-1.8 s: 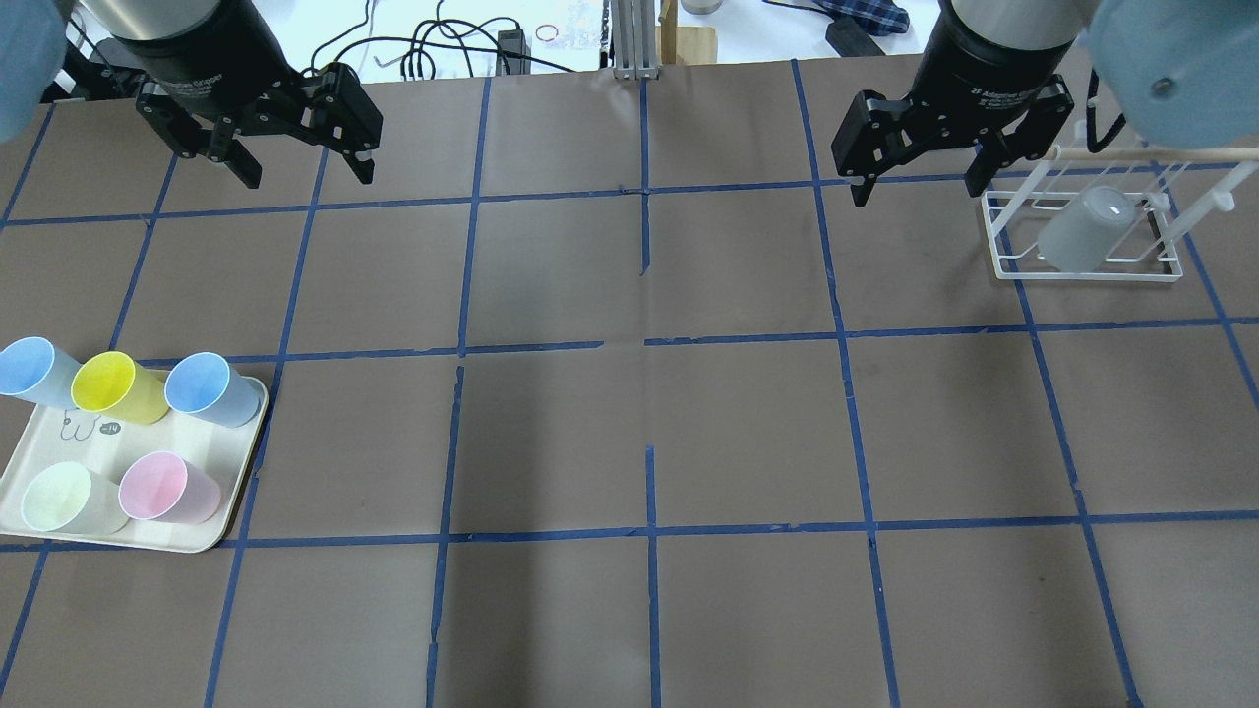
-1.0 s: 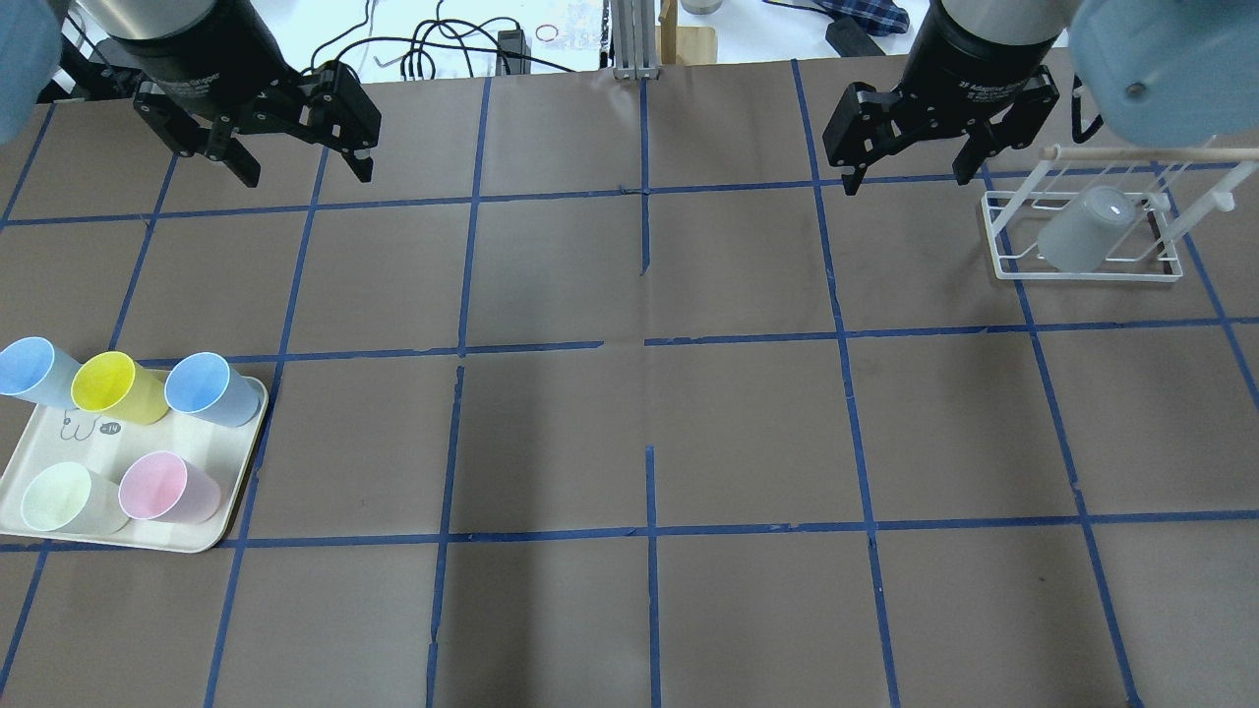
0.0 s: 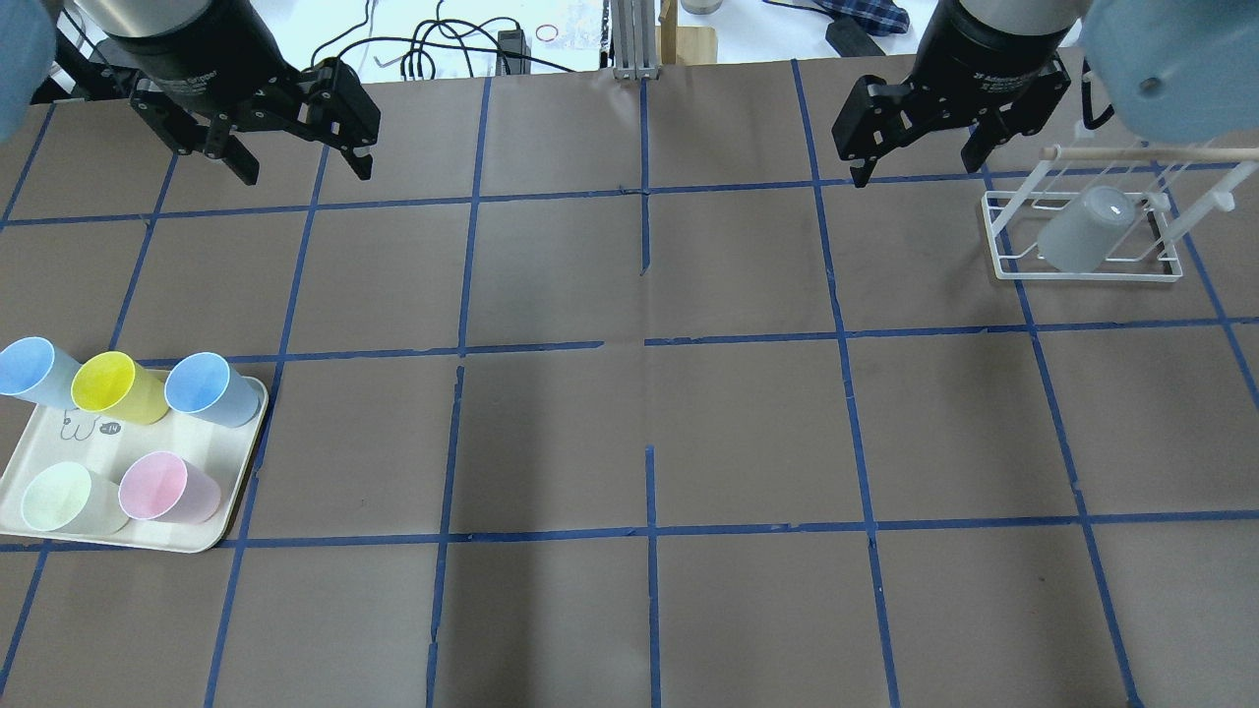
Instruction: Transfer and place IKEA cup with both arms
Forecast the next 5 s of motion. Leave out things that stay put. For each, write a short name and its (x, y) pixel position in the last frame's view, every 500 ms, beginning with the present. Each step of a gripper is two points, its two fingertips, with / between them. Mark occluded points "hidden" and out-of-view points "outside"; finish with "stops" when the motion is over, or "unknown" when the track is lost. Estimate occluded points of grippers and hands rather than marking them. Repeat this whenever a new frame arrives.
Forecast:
robot's right gripper: (858, 180)/(961, 167) (860, 180)/(963, 167) (862, 178)/(966, 165) (864, 180)/(968, 167) (863, 181)/(968, 169) (863, 180)/(968, 168) (863, 180)/(968, 168) (863, 181)/(968, 169) (863, 181)/(968, 169) (873, 175)/(978, 163) (997, 139)/(1106, 138)

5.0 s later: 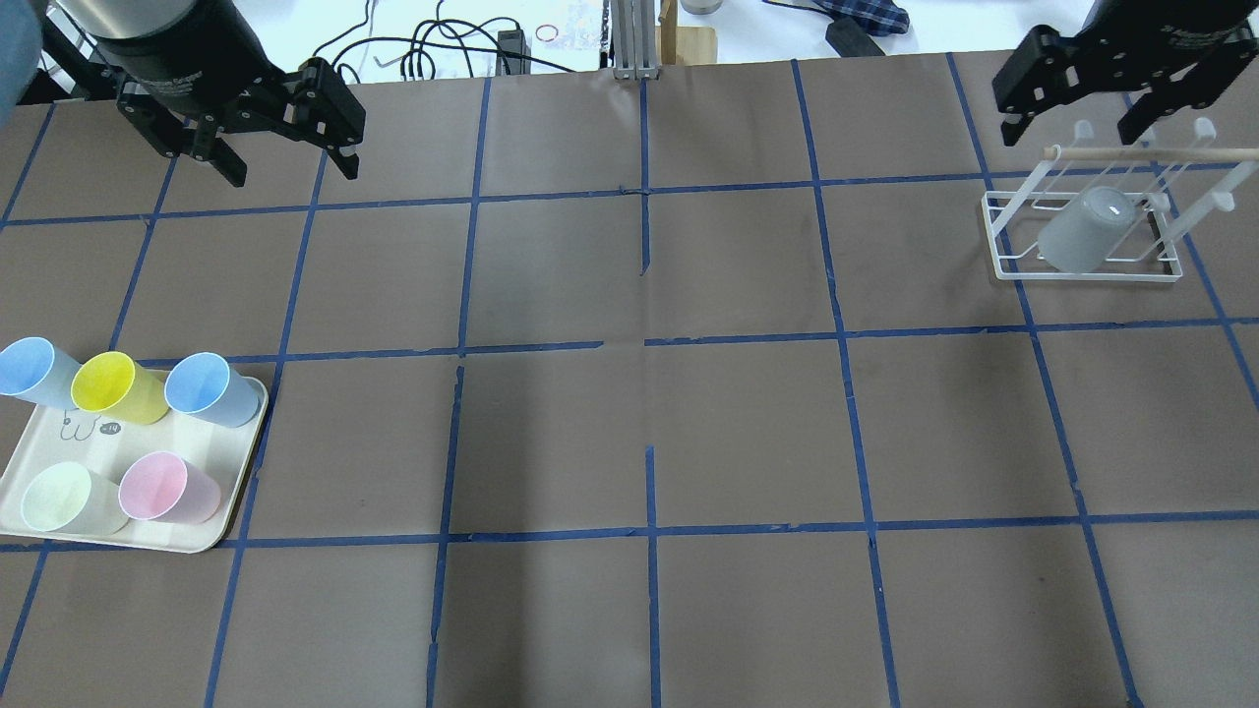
pale grey-white cup: (1086, 230) (1086, 230) (1086, 230) (1086, 230) (1086, 230) (1086, 229) (1093, 215) (1100, 194) (1018, 190) (902, 185) (750, 138)
robot's left gripper: (212, 175)/(323, 167) (211, 171)/(321, 163) (212, 180)/(322, 171) (210, 180)/(320, 171) (203, 182)/(315, 174) (199, 171)/(310, 162) (197, 175)/(309, 166) (200, 182)/(311, 174) (231, 212)/(333, 190) (299, 277)/(364, 219) (476, 250)/(491, 160)
robot's right gripper: (1000, 139)/(1109, 138) (1098, 149)/(1197, 148) (1079, 193)/(1164, 194) (1054, 216)/(1133, 217) (1055, 221)/(1132, 222) (1064, 221)/(1118, 222) (1074, 203)/(1129, 203) (1096, 177)/(1155, 178) (1023, 173)/(1072, 187) (900, 149)/(925, 193) (763, 99)/(778, 160)

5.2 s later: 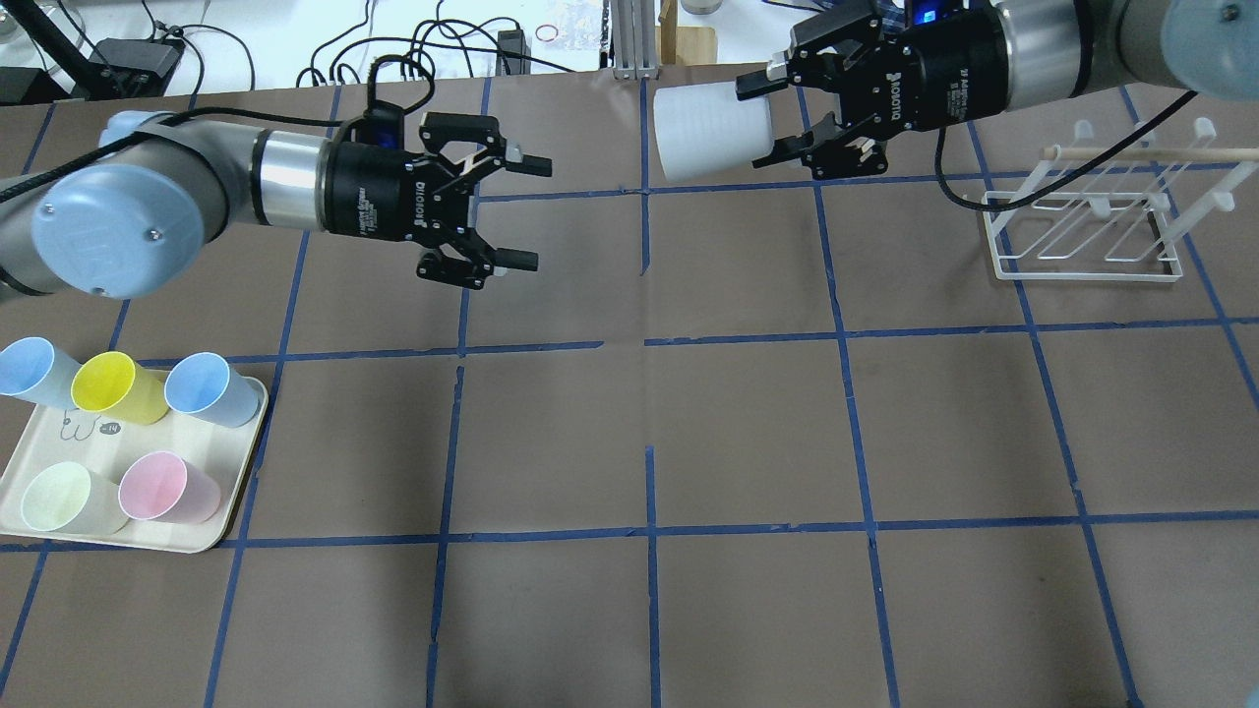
pale grey-white cup: (712, 128) (675, 124) (646, 136) (637, 142) (638, 142) (639, 142) (641, 140) (645, 137) (620, 152) (513, 244) (289, 328)
robot's left gripper: (524, 260)/(540, 169) (587, 256)/(593, 158) (604, 240)/(594, 141) (625, 236)/(610, 134) (629, 242)/(614, 140) (638, 213)/(627, 146) (635, 181)/(633, 171) (631, 175)/(631, 169) (607, 177)/(606, 173) (475, 286)/(476, 283) (224, 357)/(227, 355)
robot's right gripper: (729, 90)/(744, 154) (689, 81)/(702, 151) (665, 92)/(682, 163) (650, 100)/(669, 171) (654, 98)/(672, 169) (655, 98)/(673, 169) (653, 99)/(671, 170) (668, 63)/(693, 169) (787, 62)/(808, 159) (851, 159)/(902, 223) (891, 234)/(978, 255)

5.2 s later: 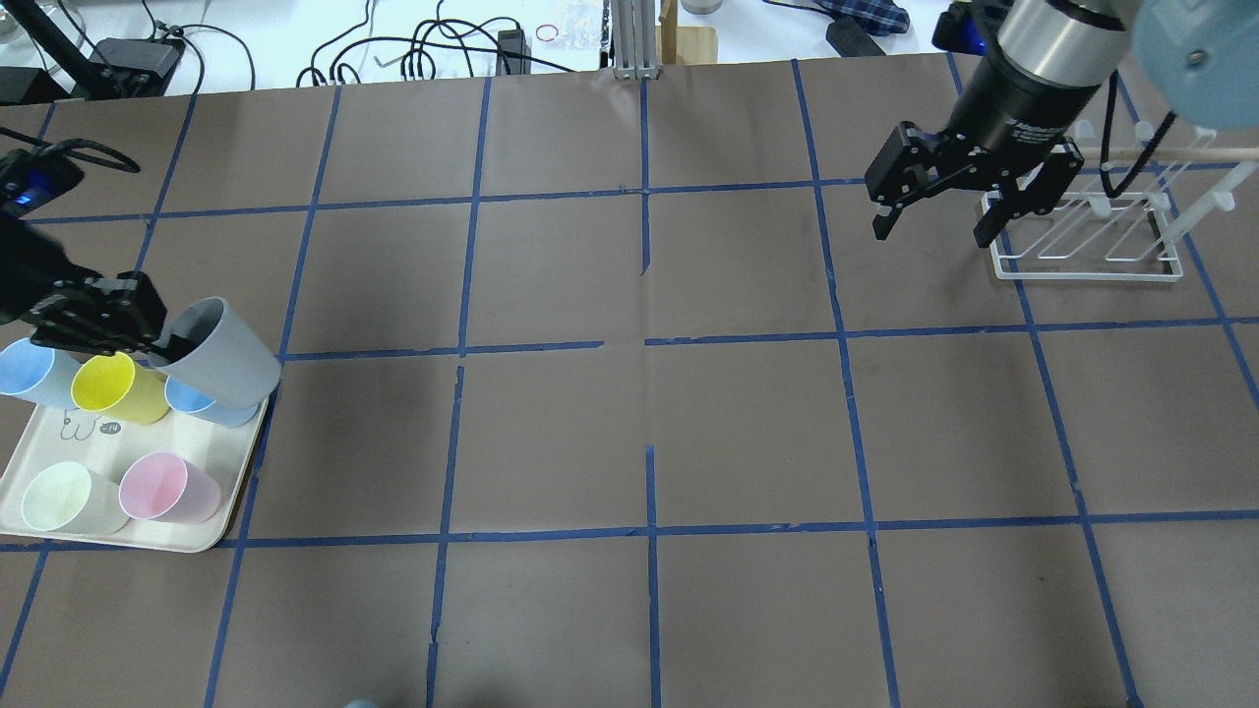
pale grey-white cup: (220, 354) (26, 432) (3, 459) (1, 479) (1, 492) stops
robot's left gripper: (149, 367)/(152, 366) outside outside outside outside outside outside outside outside outside (24, 197)/(126, 194)
robot's right gripper: (878, 238)/(972, 246) (840, 217)/(947, 209) (843, 187)/(955, 177) (838, 190)/(948, 181) (836, 186)/(946, 178) (836, 192)/(946, 183) (836, 194)/(945, 185) stops

